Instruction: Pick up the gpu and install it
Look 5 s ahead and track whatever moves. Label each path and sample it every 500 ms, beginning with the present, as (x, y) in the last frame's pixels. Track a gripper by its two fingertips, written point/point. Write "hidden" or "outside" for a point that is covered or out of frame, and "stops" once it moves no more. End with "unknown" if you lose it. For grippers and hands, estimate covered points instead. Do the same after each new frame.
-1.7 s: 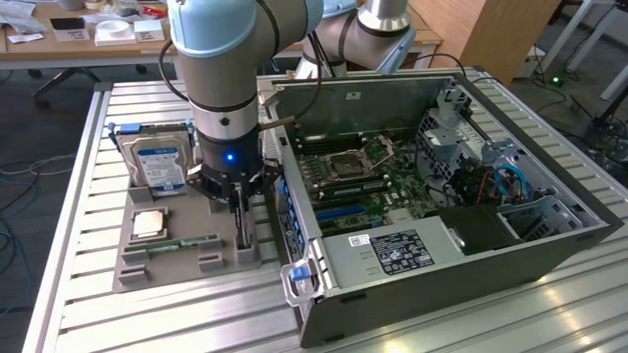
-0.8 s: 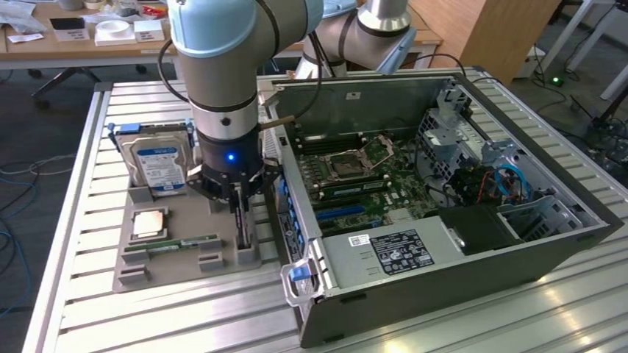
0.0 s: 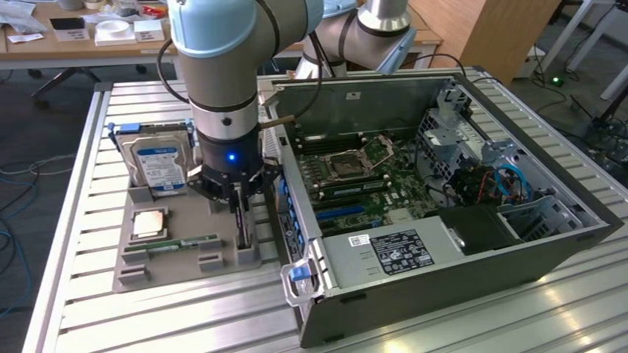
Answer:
graphics card with black fan: (241, 212) (240, 199) (238, 187) (236, 174) (235, 163) (234, 148) (233, 134) (232, 121) (232, 113) stops
gripper: (191, 219)/(180, 222) (189, 212)/(178, 215) (184, 194)/(172, 197) (182, 184)/(169, 187) (179, 173)/(165, 176) (176, 162)/(162, 164) (172, 149)/(158, 152) (169, 137)/(154, 139) (167, 128)/(151, 131) (166, 123)/(149, 126) (166, 123)/(149, 126)

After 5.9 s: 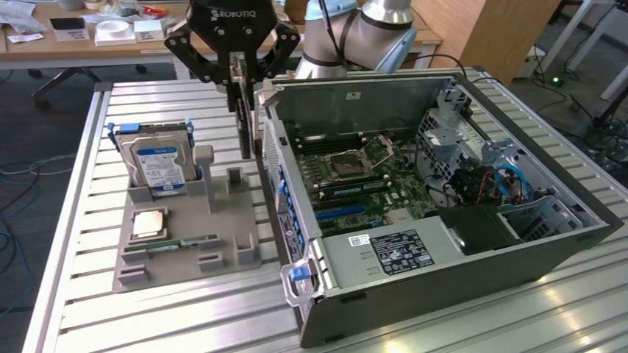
graphics card with black fan: (242, 108) (261, 107) (280, 106) (299, 104) (317, 103) (334, 102) (351, 101) (368, 100) (384, 98) (398, 97) (411, 96)
gripper: (179, 121)/(163, 123) (197, 118)/(181, 120) (217, 114)/(202, 117) (236, 111)/(222, 113) (255, 108)/(241, 110) (273, 105)/(260, 107) (291, 102)/(278, 104) (307, 99)/(295, 101) (323, 96)/(311, 98) (339, 94)/(327, 95) (354, 91)/(343, 93)

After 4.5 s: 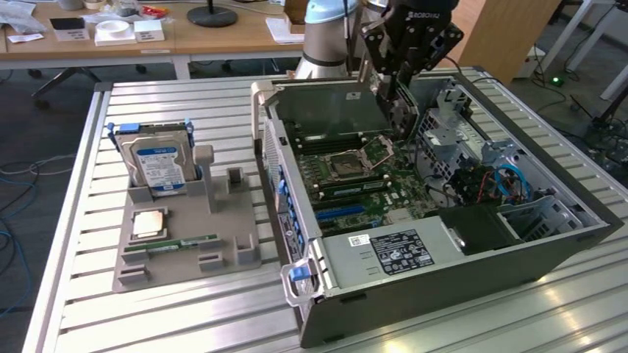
graphics card with black fan: (398, 97) (411, 96) (424, 95) (437, 93) (445, 93) (451, 92) (457, 91) stops
gripper: (339, 94)/(327, 95) (354, 91)/(343, 93) (368, 89)/(357, 90) (382, 87)/(372, 88) (395, 84)/(385, 86) (405, 83)/(395, 84) stops

